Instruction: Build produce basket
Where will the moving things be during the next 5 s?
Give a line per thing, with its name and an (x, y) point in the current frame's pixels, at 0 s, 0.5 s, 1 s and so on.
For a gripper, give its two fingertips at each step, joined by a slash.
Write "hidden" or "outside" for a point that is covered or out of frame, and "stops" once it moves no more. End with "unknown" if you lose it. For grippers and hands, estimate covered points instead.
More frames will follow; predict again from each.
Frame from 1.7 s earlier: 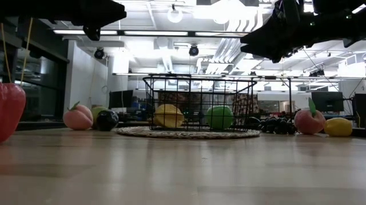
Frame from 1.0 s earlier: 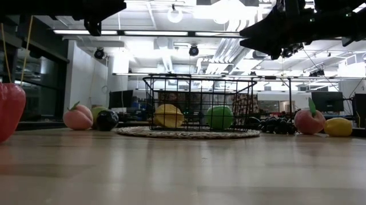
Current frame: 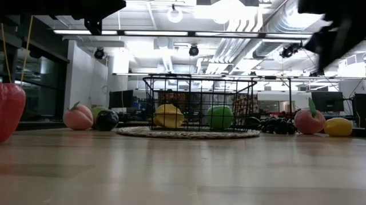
yellow banana: hidden hidden hidden hidden (331, 106) (230, 30) (227, 27) (223, 27) (216, 34) (211, 49) (210, 76)
robot's right gripper: (343, 61)/(324, 73) outside outside outside (291, 99)/(286, 96) outside (225, 3)/(225, 6) outside/(225, 1) (220, 2)/(221, 3) (203, 53)/(204, 53) (194, 80)/(195, 79)

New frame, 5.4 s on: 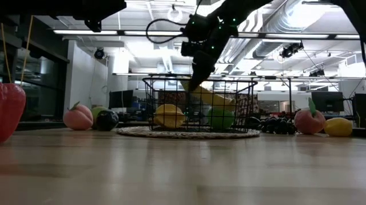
yellow banana: (209, 97) (212, 103) (219, 120) stops
robot's left gripper: (126, 3)/outside (126, 3)/outside (126, 3)/outside (126, 4)/outside (126, 4)/outside (126, 4)/outside outside (80, 17)/outside (15, 62)/outside (13, 73)/outside (6, 85)/outside
robot's right gripper: (190, 90)/(191, 90) (188, 93)/(189, 93) (193, 86)/(195, 87) (241, 58)/(239, 66) (238, 17)/(233, 28) (238, 25)/(235, 35) (238, 25)/(235, 34) (238, 27)/(235, 37) stops

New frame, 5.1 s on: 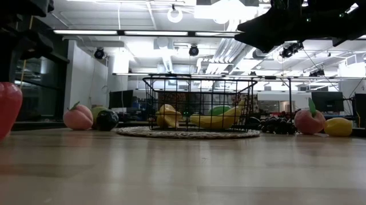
red bell pepper: (2, 110) (5, 109) (4, 110) (4, 111) (12, 105) (54, 75) (97, 45) (135, 27) (154, 56) (172, 86) (187, 110)
robot's left gripper: (5, 83)/outside outside outside (4, 75)/outside outside outside (15, 62)/(13, 61) (139, 3)/(139, 3) (182, 64)/(182, 64) (188, 92)/(188, 92) (184, 96)/(184, 97)

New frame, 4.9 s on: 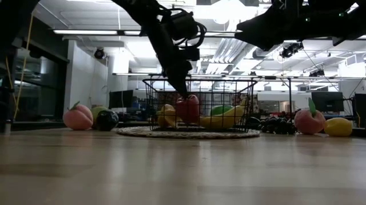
red bell pepper: (188, 109) (183, 113) (186, 113) (185, 115) (180, 117) stops
robot's left gripper: (186, 96)/(186, 96) (180, 99)/(180, 99) (183, 97)/(183, 97) (181, 81)/(184, 83) (186, 16)/(188, 10) (140, 3)/outside outside (131, 0)/outside (131, 2)/outside stops
robot's right gripper: (237, 28)/(235, 36) (237, 27)/(235, 36) (237, 27)/(235, 36) (237, 28)/(235, 36) (237, 28)/(235, 36) (237, 27)/(235, 36) (237, 26)/(235, 35) (241, 58)/(249, 62) (280, 92)/(294, 92) (282, 119)/(294, 115) (287, 125)/(294, 122)

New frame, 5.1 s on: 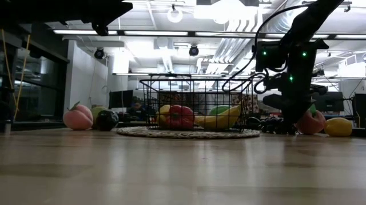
dark grape bunch: (277, 126) (277, 126) (276, 126) (270, 106) (262, 78) (255, 56) (242, 58) (222, 60) (201, 61) (211, 82) (222, 96)
robot's right gripper: (287, 125)/(293, 122) (290, 129)/(294, 126) (290, 127)/(292, 126) (279, 102)/(279, 102) (264, 49)/(264, 49) (259, 27)/(259, 27) (246, 37)/(246, 37) (213, 23)/(213, 23) (210, 40)/(210, 40) (218, 58)/(218, 58) (230, 71)/(230, 71)

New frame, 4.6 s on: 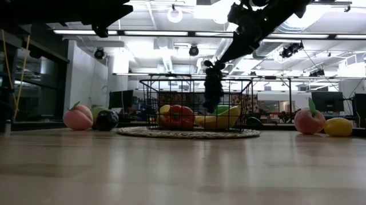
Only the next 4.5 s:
dark grape bunch: (213, 86) (225, 99) (232, 103) stops
robot's left gripper: (132, 7)/outside (132, 7)/outside (132, 7)/outside (132, 7)/outside (132, 7)/outside (132, 7)/outside (132, 7)/outside (132, 7)/outside (132, 7)/outside (135, 33)/(137, 29)
robot's right gripper: (221, 61)/(221, 61) (233, 74)/(233, 74) (241, 80)/(241, 80) (241, 80)/(241, 80) (239, 71)/(239, 74) (256, 46)/(253, 53) (258, 33)/(255, 42) (257, 33)/(255, 40) (256, 37)/(256, 37) (256, 37)/(256, 37)

